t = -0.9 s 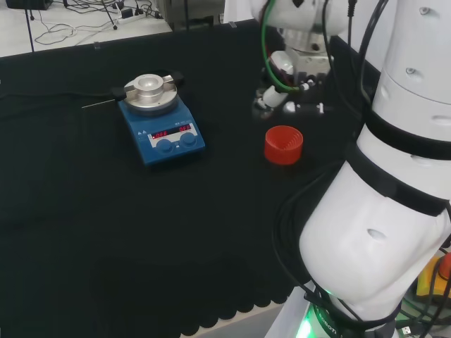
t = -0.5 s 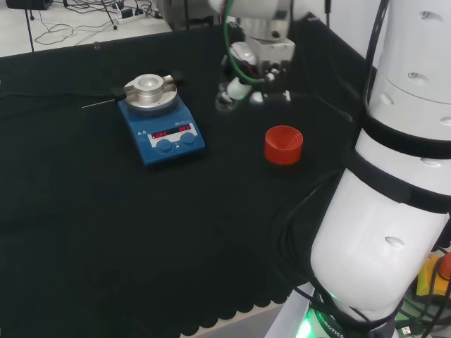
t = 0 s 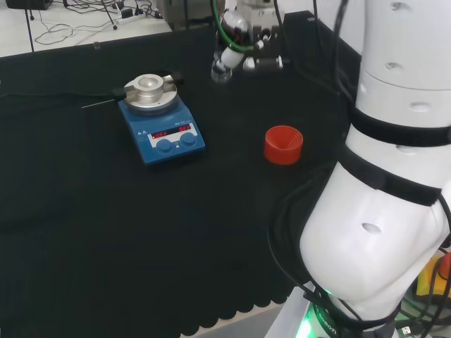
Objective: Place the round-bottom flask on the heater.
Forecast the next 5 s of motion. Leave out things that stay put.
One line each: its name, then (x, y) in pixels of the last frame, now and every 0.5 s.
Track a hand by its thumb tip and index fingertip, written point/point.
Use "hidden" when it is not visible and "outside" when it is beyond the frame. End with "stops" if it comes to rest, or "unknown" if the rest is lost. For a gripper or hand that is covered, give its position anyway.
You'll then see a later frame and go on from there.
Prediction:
clear glass round-bottom flask: (221, 69) (208, 57) (195, 56) (184, 59) (173, 60) (164, 64) (156, 65) (150, 70) (148, 74) stops
five-fingered robot hand: (218, 66)/(220, 52) (205, 55)/(207, 42) (192, 54)/(194, 40) (180, 57)/(182, 44) (169, 57)/(170, 44) (161, 61)/(161, 48) (153, 62)/(153, 49) (147, 66)/(146, 53) stops

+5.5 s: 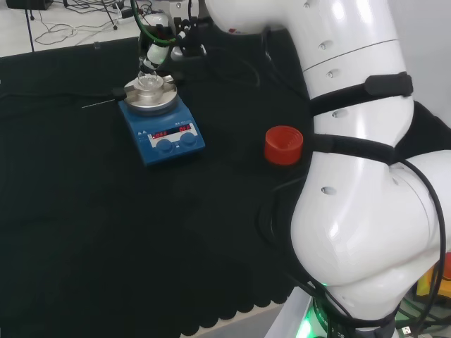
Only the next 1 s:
robot's hand: (148, 67) (140, 58) (142, 53)

